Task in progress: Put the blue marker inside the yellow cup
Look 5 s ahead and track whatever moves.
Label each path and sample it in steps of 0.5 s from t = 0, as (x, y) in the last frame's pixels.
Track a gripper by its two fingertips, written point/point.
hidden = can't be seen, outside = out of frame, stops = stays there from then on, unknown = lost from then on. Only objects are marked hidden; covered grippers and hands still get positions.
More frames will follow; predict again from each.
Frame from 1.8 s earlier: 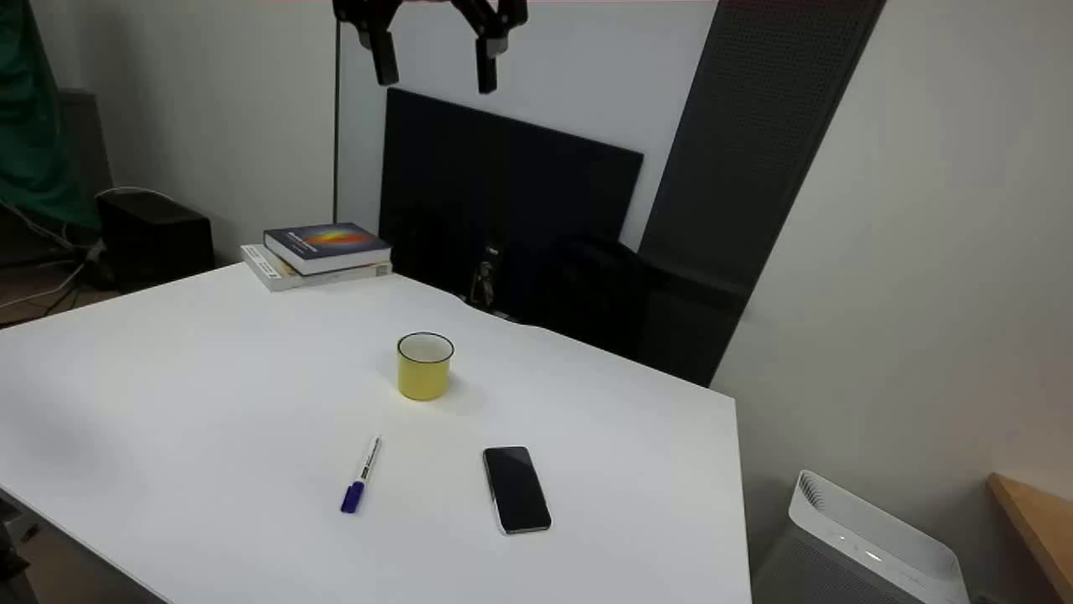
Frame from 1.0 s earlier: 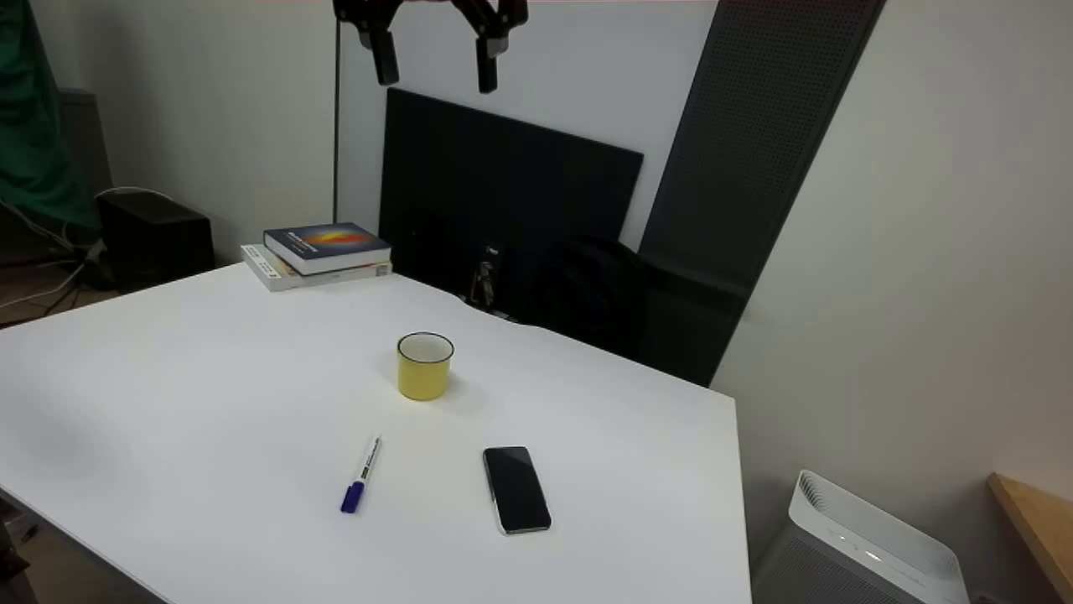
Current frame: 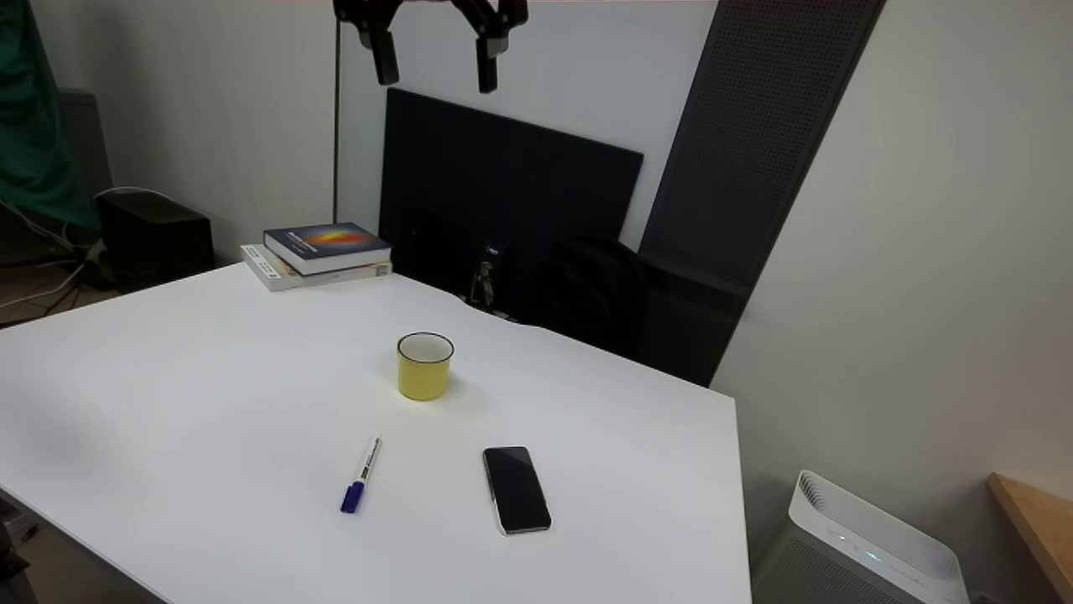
gripper: (489, 87)/(398, 80) (489, 87)/(398, 80) (489, 90)/(398, 83) (479, 151)/(393, 138) (477, 246)/(401, 231) (452, 303)/(383, 291) (428, 329)/(363, 316) (422, 335)/(357, 321) (420, 339)/(355, 326) (416, 375)/(351, 362) (411, 412)/(348, 401)

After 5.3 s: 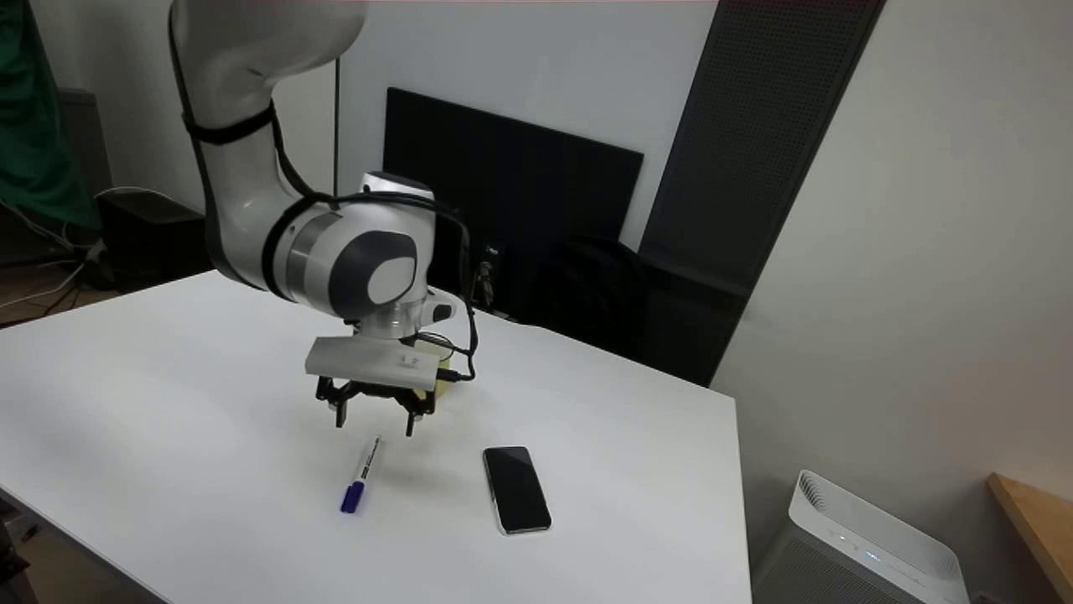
blue-capped white marker: (360, 475) (360, 475) (360, 475) (363, 475) (366, 476) (387, 485) (421, 457) (459, 411) (475, 362) (480, 313) (471, 297)
gripper: (408, 429)/(346, 422) (408, 439)/(347, 434) (408, 444)/(348, 438) (407, 450)/(349, 444) (396, 453)/(368, 450) (404, 457)/(393, 456) (440, 461)/(429, 459) (482, 399)/(472, 397) (501, 340)/(491, 338) (501, 294)/(493, 292) (490, 275)/(482, 273)

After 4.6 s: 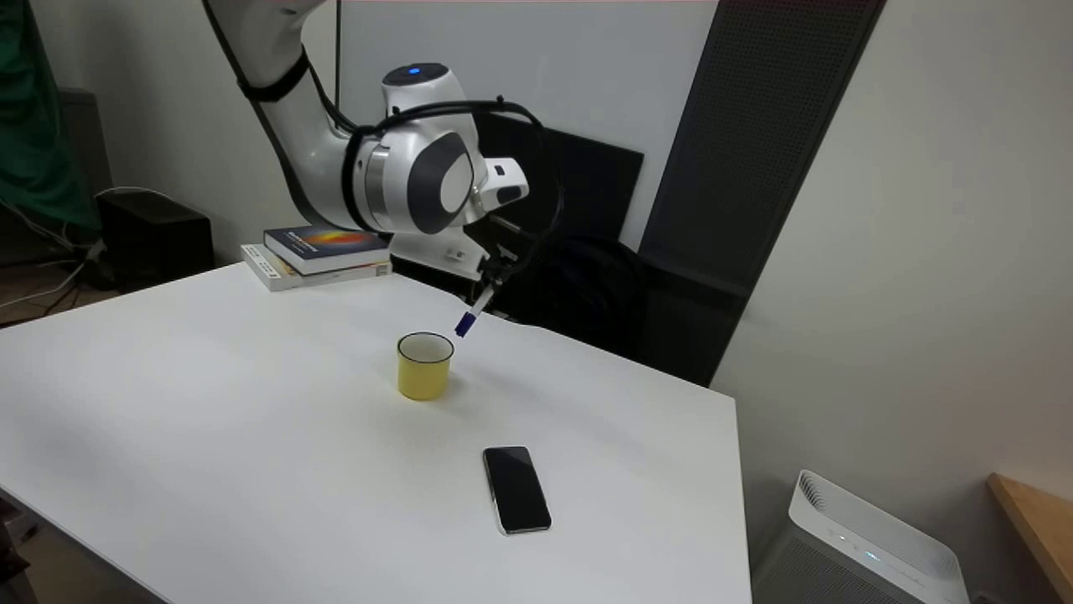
blue-capped white marker: (476, 307) (470, 294) (451, 304) (432, 316) (434, 322) (434, 326) (433, 330) (429, 334) (424, 352) (419, 368) (418, 371)
gripper: (499, 288)/(491, 285) (488, 275)/(480, 273) (466, 286)/(459, 284) (447, 299)/(440, 297) (450, 304)/(442, 302) (453, 309)/(446, 307) (451, 310)/(444, 307) (445, 315)/(439, 313) (446, 332)/(439, 329) (450, 351)/(434, 346) (461, 356)/(427, 345)

